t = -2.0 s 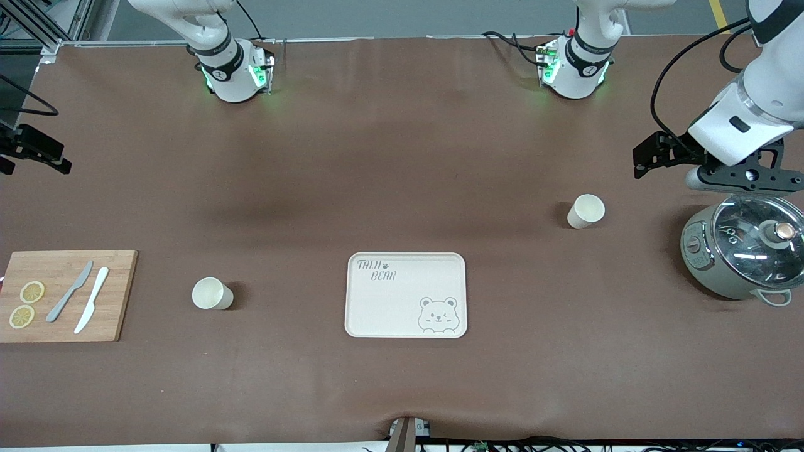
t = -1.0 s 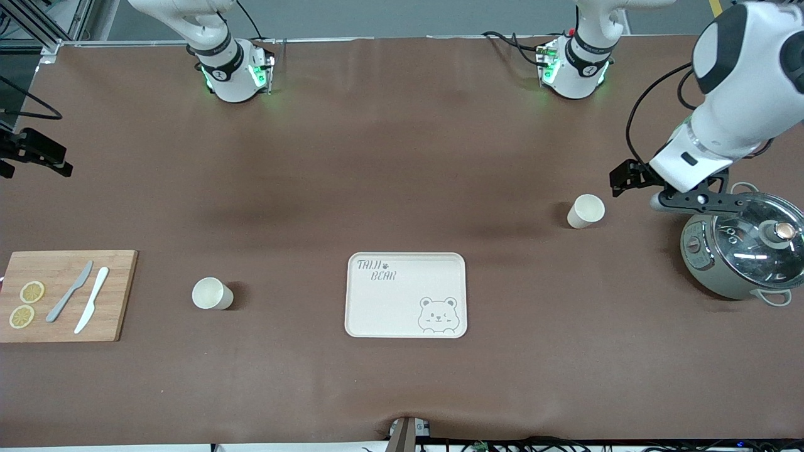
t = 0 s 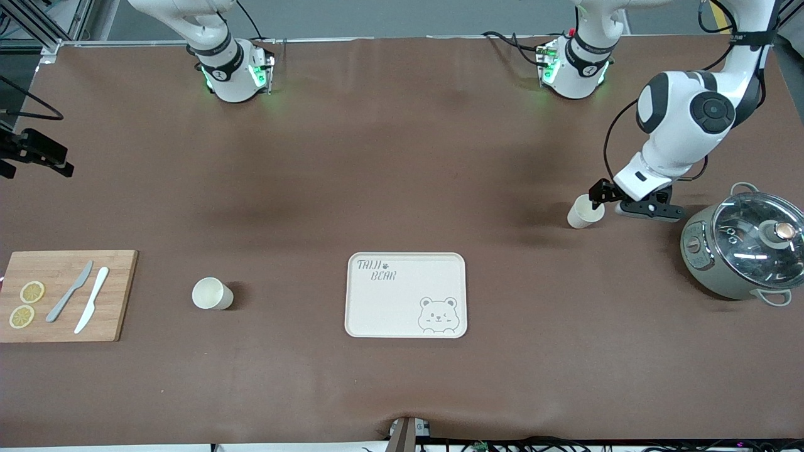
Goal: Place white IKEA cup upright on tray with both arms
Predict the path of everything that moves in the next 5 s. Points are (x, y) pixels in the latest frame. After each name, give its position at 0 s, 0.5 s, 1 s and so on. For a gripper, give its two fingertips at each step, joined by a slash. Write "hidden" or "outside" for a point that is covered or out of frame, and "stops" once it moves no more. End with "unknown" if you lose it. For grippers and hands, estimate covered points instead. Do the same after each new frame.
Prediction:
white cup: (585, 211) (585, 211) (585, 211) (585, 211) (585, 211) (583, 213) (543, 227) (504, 240) (467, 252) (455, 261) (443, 270)
robot's left gripper: (595, 207)/(631, 212) (589, 213)/(623, 217) (588, 212)/(621, 216) (585, 210)/(618, 213) (591, 213)/(605, 214) (597, 218)/(599, 218) (570, 246)/(572, 246) (525, 248)/(527, 248) (473, 253)/(475, 253) (448, 263)/(450, 262) (444, 272)/(445, 272)
robot's right gripper: (16, 174)/(70, 172) (17, 174)/(71, 172) (18, 174)/(72, 172) (20, 174)/(73, 173) (24, 175)/(76, 174) (43, 189)/(93, 187) (86, 230)/(130, 227) (116, 264)/(156, 261) (133, 279)/(171, 277) (148, 294)/(184, 291) (155, 297)/(191, 294)

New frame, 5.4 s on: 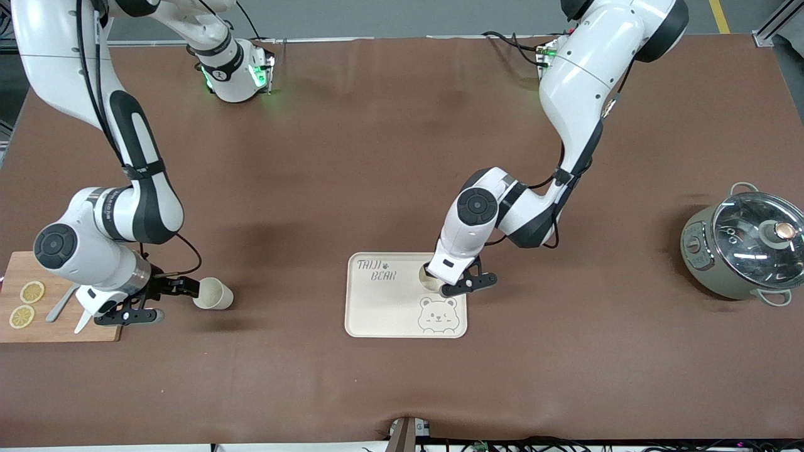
white cup: (212, 294) (212, 294) (212, 294) (212, 294) (212, 294) (211, 294) (213, 294) (233, 293) (272, 290) (328, 278) (354, 279)
robot's left gripper: (443, 276)/(445, 275) (443, 279)/(445, 278) (435, 281)/(453, 276) (440, 275)/(474, 266) (489, 264)/(530, 257) (599, 248)/(647, 246) (636, 222)/(687, 220) (672, 186)/(722, 187) (655, 164)/(705, 168) (671, 168)/(725, 176) (669, 172)/(723, 181)
robot's right gripper: (159, 297)/(195, 294) (166, 297)/(201, 295) (172, 298)/(206, 295) (175, 298)/(209, 296) (179, 299)/(212, 296) (195, 298)/(204, 298) (200, 299)/(201, 299) (220, 294)/(221, 294) (264, 288)/(265, 288) (319, 274)/(320, 274) (348, 276)/(349, 276)

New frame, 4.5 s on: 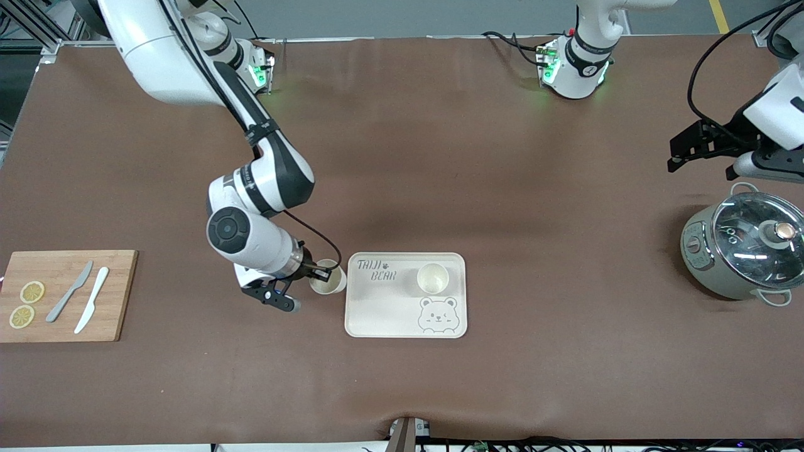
white cup: (328, 277) (354, 279) (366, 285) (373, 287) stops
robot's left gripper: (671, 168)/(724, 175) (669, 172)/(723, 181) (673, 173)/(727, 181) (676, 172)/(730, 179) (680, 178)/(735, 185) (676, 178)/(731, 184) (662, 178)/(717, 182) (664, 180)/(719, 184) (665, 182)/(720, 187) (664, 192)/(718, 196) (655, 204)/(708, 208)
robot's right gripper: (318, 274)/(319, 275) (348, 276)/(349, 276) (361, 284)/(363, 284) (367, 284)/(368, 285) (366, 285)/(369, 286) (354, 279)/(378, 292) (350, 278)/(378, 293) (316, 238)/(349, 255) (211, 171)/(253, 184) (71, 177)/(118, 177) (70, 195)/(121, 195)

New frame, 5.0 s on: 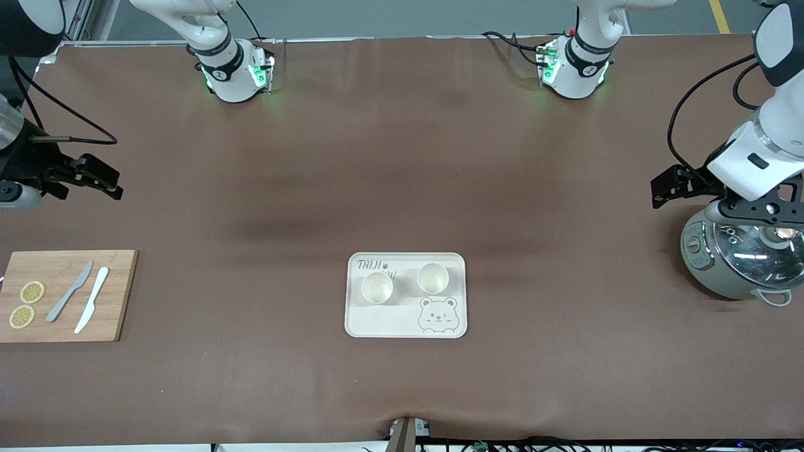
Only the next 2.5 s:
robot's left gripper: (656, 204)/(709, 208) (639, 203)/(691, 206) stops
robot's right gripper: (69, 195)/(119, 195) (84, 200)/(133, 199) stops

